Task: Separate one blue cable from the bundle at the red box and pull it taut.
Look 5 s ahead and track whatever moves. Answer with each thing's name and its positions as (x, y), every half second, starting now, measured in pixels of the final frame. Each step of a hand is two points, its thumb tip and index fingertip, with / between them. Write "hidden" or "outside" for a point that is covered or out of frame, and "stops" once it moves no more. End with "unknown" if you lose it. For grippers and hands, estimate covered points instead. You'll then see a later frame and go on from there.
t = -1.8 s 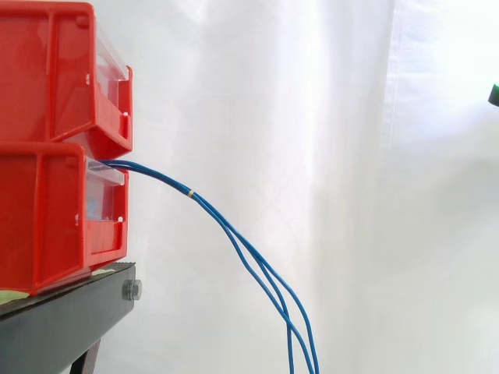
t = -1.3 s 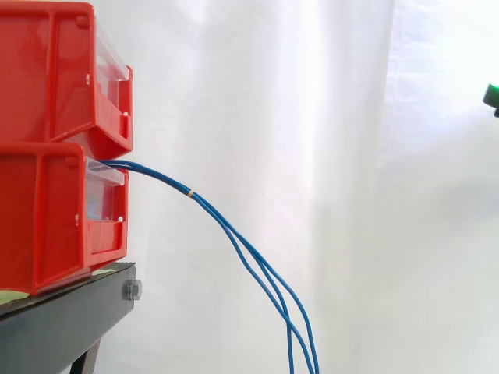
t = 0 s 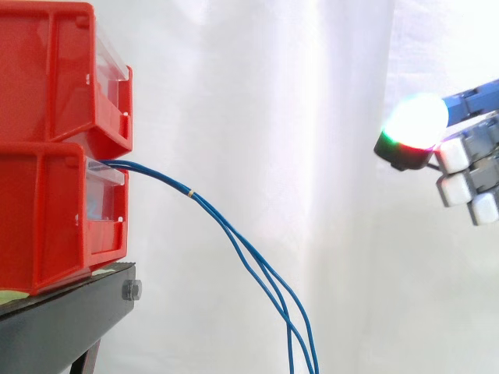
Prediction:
five-fingered robot hand: (497, 27)/(395, 121) (417, 61)/(325, 147) (376, 95)/(288, 175) (335, 153)/(251, 230) (304, 201)/(215, 268) (293, 177)/(196, 238) (278, 214)/(178, 273) (266, 227)/(157, 280) (265, 217)/(157, 271) (264, 206)/(158, 261) (263, 196)/(158, 252)

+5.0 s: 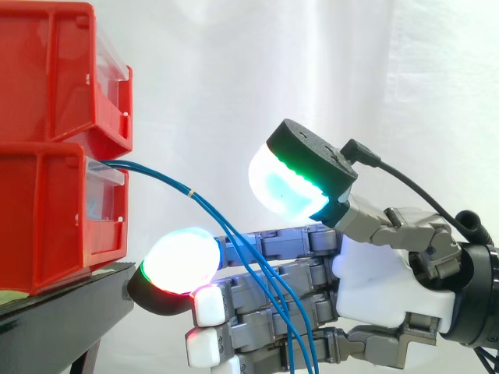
five-fingered robot hand: (263, 196)/(158, 252) (260, 195)/(161, 244) (257, 193)/(163, 237) (253, 191)/(166, 229) (247, 202)/(164, 234) (241, 213)/(163, 238) (239, 213)/(175, 224) (237, 211)/(177, 218) (238, 194)/(172, 207) (235, 195)/(170, 208) (235, 222)/(171, 233)

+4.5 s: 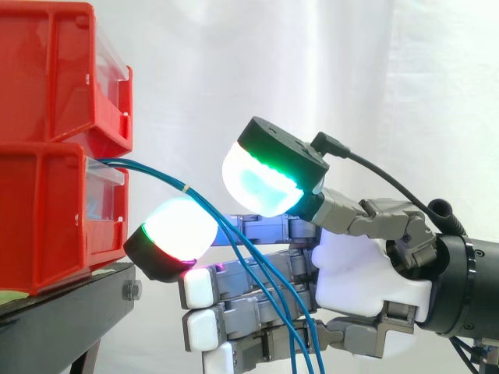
blue cable: (232, 239) (233, 240) (234, 240) (235, 240) (235, 240) (235, 239) (240, 233) (241, 232) (241, 232) (244, 228) (251, 221)
blue cable: (239, 234) (240, 235) (241, 235) (241, 235) (241, 235) (242, 234) (249, 226) (248, 226) (246, 228) (248, 227) (258, 219)
blue cable: (233, 231) (235, 232) (235, 232) (235, 232) (235, 232) (235, 231) (242, 223) (242, 222) (239, 224) (242, 222) (251, 215)
small yellow tie: (186, 189) (189, 190) (189, 191) (189, 192) (189, 192) (189, 191) (188, 183) (191, 182) (194, 184) (199, 184) (206, 180)
five-fingered robot hand: (235, 195)/(170, 208) (235, 222)/(171, 233) (231, 214)/(168, 224) (228, 206)/(165, 215) (230, 205)/(168, 213) (229, 202)/(169, 209) (225, 194)/(167, 198) (223, 195)/(170, 197) (223, 197)/(175, 198) (227, 197)/(183, 197) (238, 193)/(193, 193)

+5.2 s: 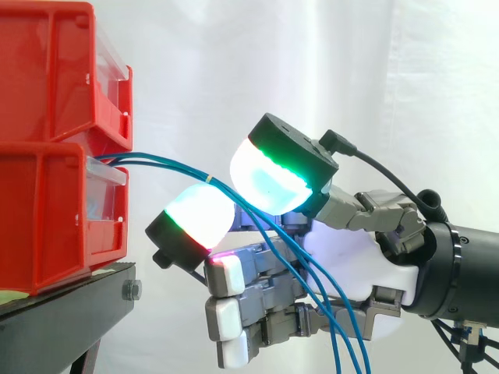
blue cable: (254, 218) (256, 219) (259, 222) (270, 209) (282, 199) (291, 195) (297, 193) (302, 191) (300, 192) (302, 196) (307, 197)
blue cable: (262, 216) (262, 217) (263, 223) (273, 207) (283, 196) (291, 192) (296, 188) (299, 187) (300, 190) (300, 194) (304, 194)
blue cable: (255, 213) (256, 214) (257, 218) (269, 206) (278, 196) (286, 189) (291, 186) (290, 181) (289, 184) (295, 191) (298, 191)
small yellow tie: (209, 178) (216, 183) (224, 189) (232, 180) (242, 172) (250, 167) (252, 165) (257, 164) (260, 167) (264, 171) (266, 170)
five-fingered robot hand: (242, 192)/(197, 192) (246, 196)/(207, 195) (259, 215)/(217, 199) (262, 185)/(228, 191) (267, 170)/(241, 182) (274, 171)/(249, 175) (275, 163)/(252, 172) (268, 162)/(257, 170) (277, 170)/(261, 174) (295, 185)/(266, 178) (293, 182)/(267, 176)

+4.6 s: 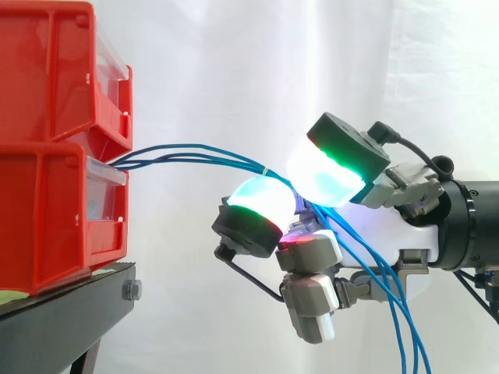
blue cable: (302, 197) (309, 197) (316, 198) (322, 199) (321, 199) (321, 203) (323, 214) (302, 220) (247, 227) (238, 225) (238, 222)
blue cable: (300, 195) (305, 194) (310, 194) (315, 195) (312, 193) (310, 196) (310, 206) (306, 207) (293, 203) (291, 208) (293, 211)
blue cable: (296, 192) (299, 191) (302, 189) (305, 189) (304, 191) (301, 194) (300, 201) (299, 202) (295, 199) stops
small yellow tie: (265, 171) (266, 170) (267, 169) (268, 169) (266, 167) (265, 171) (266, 182) (271, 186) (278, 191) (272, 187) (264, 179)
five-fingered robot hand: (299, 189)/(267, 178) (291, 180)/(267, 176) (284, 172)/(268, 173) (279, 167)/(269, 173) (278, 160)/(264, 178) (279, 165)/(260, 182) (282, 183)/(262, 185) (294, 197)/(266, 189) (320, 226)/(270, 194) (303, 208)/(267, 190) (279, 182)/(261, 185)

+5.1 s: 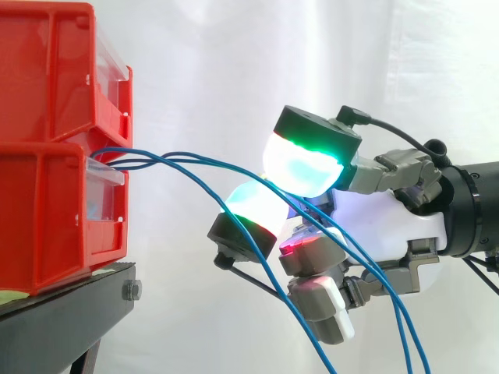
blue cable: (236, 222) (228, 229) (231, 230) (232, 230) (232, 229) (234, 228) (237, 227) stops
blue cable: (294, 208) (296, 202) (309, 194) (304, 200) (304, 202) (298, 204) (281, 211) (283, 208) (284, 204) (284, 204) (284, 208)
blue cable: (295, 196) (293, 184) (305, 170) (311, 169) (305, 177) (298, 180) (299, 176) (297, 177) (295, 177) (296, 178) (301, 178)
small yellow tie: (263, 176) (265, 166) (277, 156) (277, 154) (271, 157) (262, 161) (258, 161) (258, 162) (259, 164) (262, 166) (264, 166)
five-fingered robot hand: (277, 179)/(260, 183) (281, 170)/(267, 174) (295, 157)/(281, 164) (308, 146)/(279, 164) (298, 160)/(271, 167) (281, 168)/(265, 169) (278, 147)/(266, 168) (272, 155)/(263, 168) (266, 161)/(260, 169) (263, 164)/(259, 170) (268, 159)/(261, 170)

